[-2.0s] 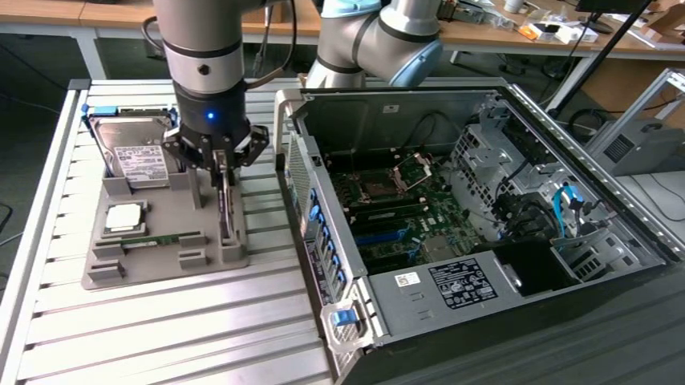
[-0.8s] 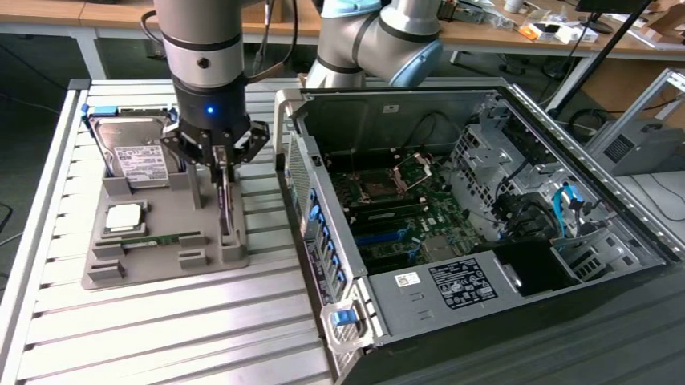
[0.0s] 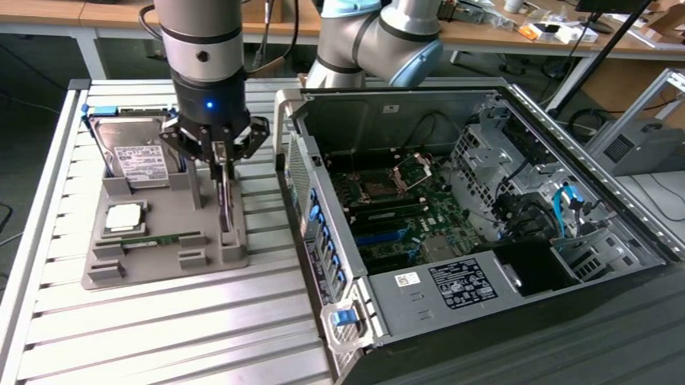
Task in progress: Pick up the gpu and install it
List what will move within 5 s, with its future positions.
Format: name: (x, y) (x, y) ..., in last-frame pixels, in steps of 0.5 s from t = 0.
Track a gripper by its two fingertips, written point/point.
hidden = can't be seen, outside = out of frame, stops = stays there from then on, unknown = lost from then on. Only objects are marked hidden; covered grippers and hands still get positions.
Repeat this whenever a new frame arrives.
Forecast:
slim graphics card: (224, 186) (223, 184) (223, 181) (222, 178) (222, 174) (222, 170) (222, 167) (222, 165) (222, 162) stops
gripper: (228, 173)/(215, 174) (228, 171)/(215, 172) (228, 169)/(215, 169) (228, 166)/(214, 166) (227, 161)/(214, 162) (227, 158)/(214, 159) (227, 155)/(213, 156) (227, 153)/(213, 153) (227, 150)/(213, 151) stops

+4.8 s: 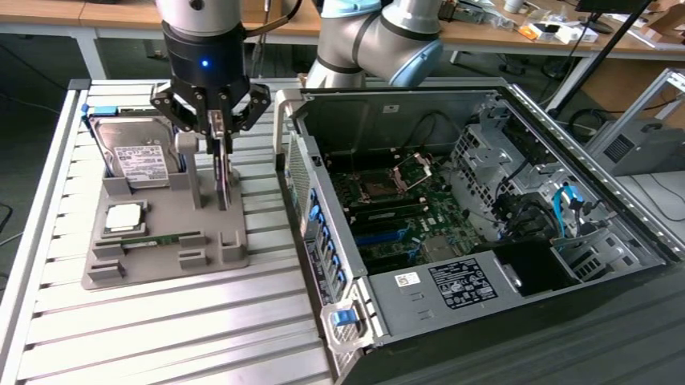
slim graphics card: (221, 159) (221, 157) (221, 155) (221, 153) (220, 151) (219, 150) (219, 148) (219, 145) (219, 143) (219, 140) (218, 137)
gripper: (226, 148)/(213, 148) (226, 146)/(212, 147) (226, 145)/(212, 145) (226, 142)/(212, 143) (226, 140)/(212, 140) (226, 138)/(211, 138) (226, 136)/(211, 136) (225, 134)/(211, 134) (225, 131)/(211, 132) stops

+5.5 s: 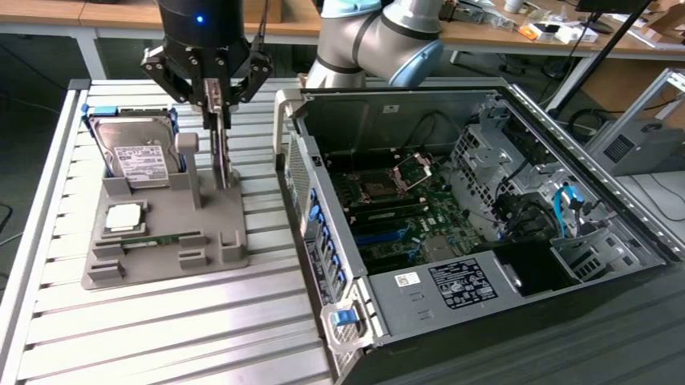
slim graphics card: (218, 134) (218, 131) (217, 127) (217, 124) (217, 121) (217, 118) (216, 114) (216, 110) (215, 107) (215, 103) (214, 99)
gripper: (225, 123)/(210, 123) (224, 120)/(209, 120) (224, 117)/(209, 117) (224, 113)/(209, 113) (224, 110)/(208, 110) (223, 107)/(208, 107) (223, 104)/(208, 104) (223, 100)/(207, 100) (223, 97)/(207, 96) (222, 92)/(206, 92) (222, 88)/(206, 88)

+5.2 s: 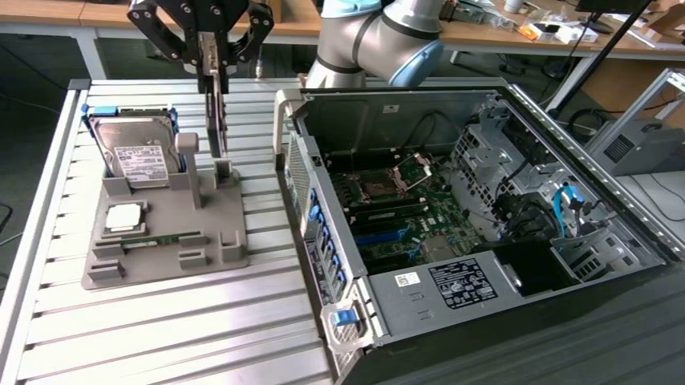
slim graphics card: (214, 97) (214, 94) (214, 95) (215, 96) (223, 98) (231, 99) (240, 100) (248, 101) (252, 102) (255, 102) (258, 102)
gripper: (222, 87)/(206, 86) (222, 85)/(205, 84) (222, 85)/(205, 85) (223, 87)/(207, 87) (226, 88)/(210, 88) (235, 89)/(218, 89) (245, 91)/(229, 91) (254, 92)/(238, 92) (257, 92)/(241, 92) (260, 93)/(244, 93) (263, 93)/(247, 93)

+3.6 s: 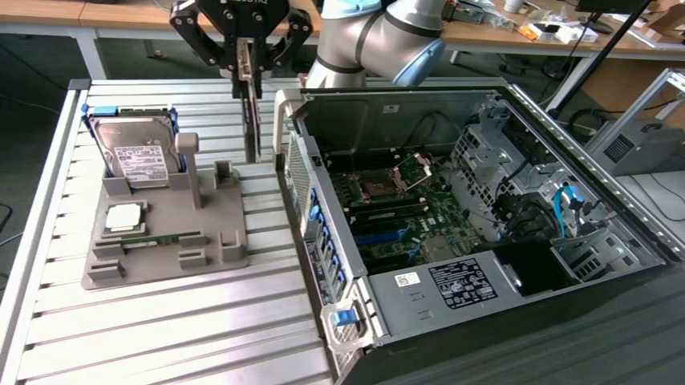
slim graphics card: (249, 102) (252, 102) (256, 102) (259, 102) (262, 103) (264, 103) (267, 104) (269, 105) (272, 105) (275, 105) (279, 106)
gripper: (255, 92)/(239, 92) (258, 93)/(242, 92) (260, 93)/(245, 93) (263, 94)/(248, 93) (266, 94)/(250, 94) (269, 95)/(254, 95) (271, 95)/(256, 95) (273, 96)/(257, 96) (274, 96)/(259, 96) (277, 96)/(261, 96) (281, 96)/(265, 96)

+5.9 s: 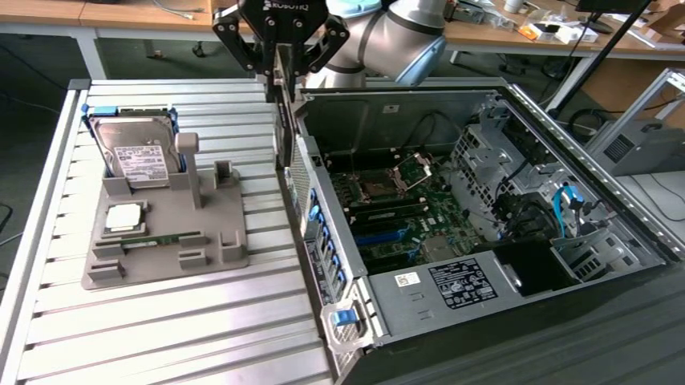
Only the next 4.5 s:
slim graphics card: (285, 106) (288, 106) (292, 106) (295, 106) (299, 106) (303, 106) (308, 106) (310, 106) stops
gripper: (286, 97)/(271, 97) (290, 97)/(274, 97) (294, 97)/(279, 97) (297, 97)/(282, 97) (301, 97)/(286, 97) (304, 97)/(289, 97) (307, 97)/(293, 97) (310, 97)/(295, 97) (312, 97)/(297, 97) (316, 97)/(301, 97)

